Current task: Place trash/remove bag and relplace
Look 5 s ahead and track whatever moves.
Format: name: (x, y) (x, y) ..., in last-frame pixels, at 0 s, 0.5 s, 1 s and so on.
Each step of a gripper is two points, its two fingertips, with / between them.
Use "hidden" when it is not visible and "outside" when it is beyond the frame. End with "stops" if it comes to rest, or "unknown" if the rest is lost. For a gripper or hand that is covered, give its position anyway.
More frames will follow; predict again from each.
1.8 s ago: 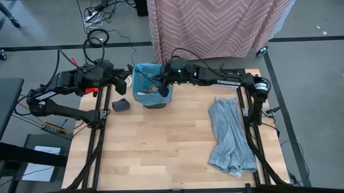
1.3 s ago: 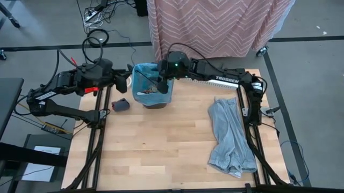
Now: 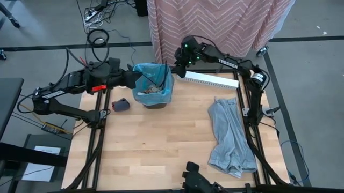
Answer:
robot's right gripper: (172, 69)/(174, 64) (170, 71)/(172, 66) (170, 72)/(171, 67) (168, 74)/(170, 69) (167, 72)/(168, 70) (169, 68)/(169, 68) (174, 69)/(174, 69) (173, 70)/(173, 66) (170, 72)/(171, 68) (168, 75)/(169, 71) (167, 73)/(167, 73)

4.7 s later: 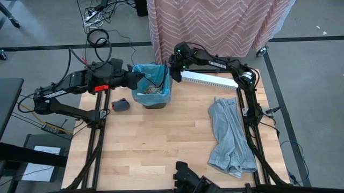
robot's left gripper: (141, 73)/(145, 74) (141, 74)/(145, 75) (142, 85)/(145, 86) (147, 105)/(149, 105) (136, 107)/(137, 105) (136, 104)/(137, 102) (135, 100)/(137, 98) (137, 98)/(139, 97) (145, 101)/(145, 101) (144, 103)/(144, 103) (140, 94)/(139, 94)
robot's right gripper: (168, 75)/(168, 71) (168, 70)/(168, 70) (171, 64)/(171, 64) (172, 66)/(172, 66) (172, 68)/(172, 68) (172, 68)/(172, 68) (171, 67)/(171, 67) (170, 66)/(170, 66) (170, 66)/(170, 66) (171, 62)/(171, 62) (173, 58)/(173, 58)

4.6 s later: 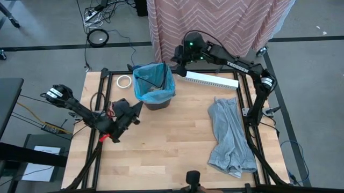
blue plastic trash bag: (154, 83) (153, 83) (153, 82) (152, 84) (150, 98) (149, 99) (148, 103) (148, 108) (148, 113) stops
small grey trash bin: (154, 87) (154, 88) (153, 88) (153, 91) (149, 103) (148, 104) (147, 107) (147, 111) (146, 114) stops
robot's left gripper: (143, 102)/(143, 102) (140, 91)/(140, 91) (141, 93)/(141, 92) (141, 95)/(140, 95) (134, 103)/(134, 103) (129, 110)/(129, 110) stops
robot's right gripper: (171, 60)/(171, 60) (172, 58)/(172, 58) (172, 62)/(172, 62) (169, 79)/(169, 79) (168, 96)/(168, 96) (170, 73)/(170, 72) (162, 78)/(162, 77) (169, 98)/(169, 98) (178, 96)/(178, 96) (173, 101)/(172, 99) (170, 106)/(170, 102)

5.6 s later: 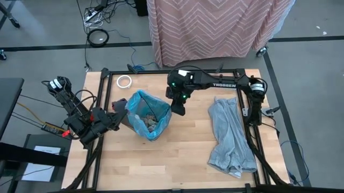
robot's left gripper: (128, 111)/(128, 111) (128, 111)/(128, 111) (128, 111)/(128, 111) (128, 111)/(128, 111) (128, 111)/(128, 111) (127, 109)/(127, 109) (125, 103)/(125, 103) (126, 99)/(126, 99) stops
robot's right gripper: (171, 112)/(171, 109) (170, 116)/(171, 112) (168, 115)/(169, 111) (168, 110)/(169, 106) (168, 103)/(168, 103) (168, 87)/(168, 87) (172, 101)/(173, 98) (169, 103)/(170, 99) (166, 106)/(167, 102) (164, 105)/(164, 104) (166, 88)/(166, 88)

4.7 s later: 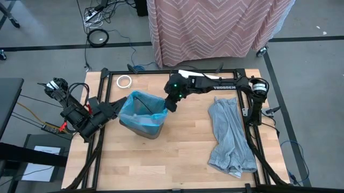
blue plastic trash bag: (143, 112) (146, 107) stops
robot's left gripper: (127, 98)/(127, 98) (127, 98)/(127, 98) (123, 92)/(123, 92) (118, 107)/(119, 107) (122, 107)/(126, 114) (121, 101)/(123, 103) (110, 100)/(109, 100) (124, 124)/(124, 124) (109, 97)/(110, 97) (115, 83)/(115, 84) (124, 116)/(124, 116)
robot's right gripper: (165, 101)/(165, 101) (164, 79)/(164, 79) (162, 71)/(162, 71) (163, 75)/(163, 75) (163, 77)/(163, 77) (164, 78)/(164, 78) (164, 78)/(164, 78) (165, 76)/(165, 76) stops

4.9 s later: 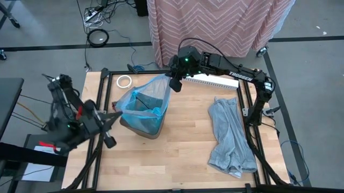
robot's left gripper: (123, 112)/(123, 112) (128, 119)/(128, 119) (130, 120)/(130, 120) (120, 84)/(120, 85) (88, 51)/(88, 52) (81, 59)/(80, 59) (79, 77)/(79, 77) outside (60, 53)/(60, 53) (81, 71)/(81, 72) (92, 63)/(92, 63)
robot's right gripper: (166, 74)/(166, 74) (175, 77)/(175, 77) (181, 81)/(181, 81) (181, 81)/(181, 81) (179, 81)/(179, 81) stops

